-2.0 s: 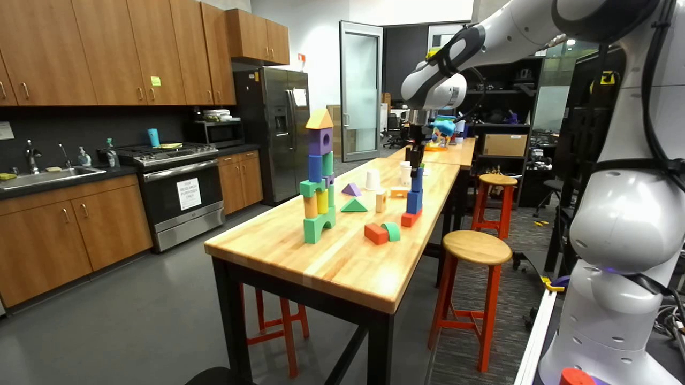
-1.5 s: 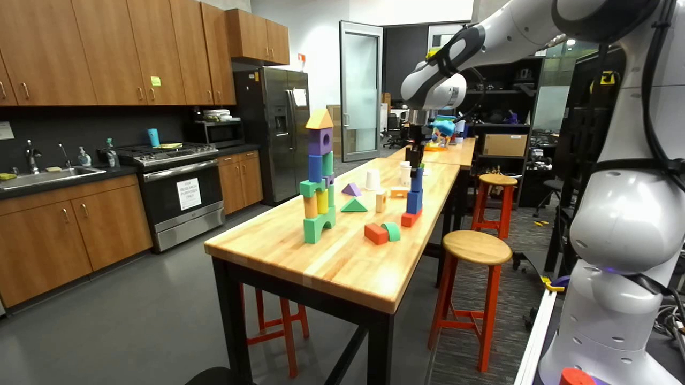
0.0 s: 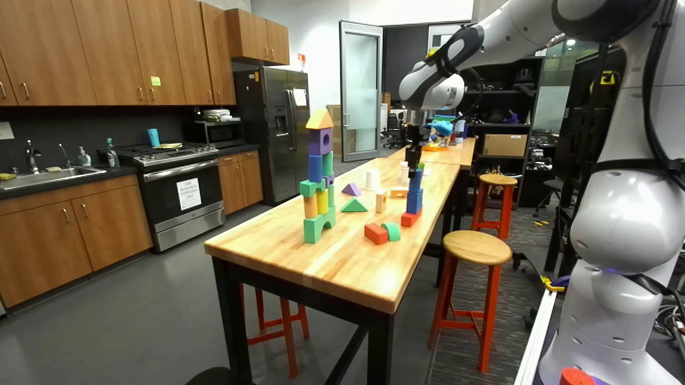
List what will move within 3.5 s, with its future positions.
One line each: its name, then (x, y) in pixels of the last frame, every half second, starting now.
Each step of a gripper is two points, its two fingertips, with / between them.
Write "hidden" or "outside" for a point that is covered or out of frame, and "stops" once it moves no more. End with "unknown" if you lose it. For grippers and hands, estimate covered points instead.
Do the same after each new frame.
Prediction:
gripper: (414, 175)/(411, 179) (414, 174)/(411, 179) (415, 171)/(411, 178) (414, 160)/(411, 165) (421, 132)/(418, 135) (434, 129)/(430, 131) (435, 127)/(431, 129) (429, 130)/(426, 132)

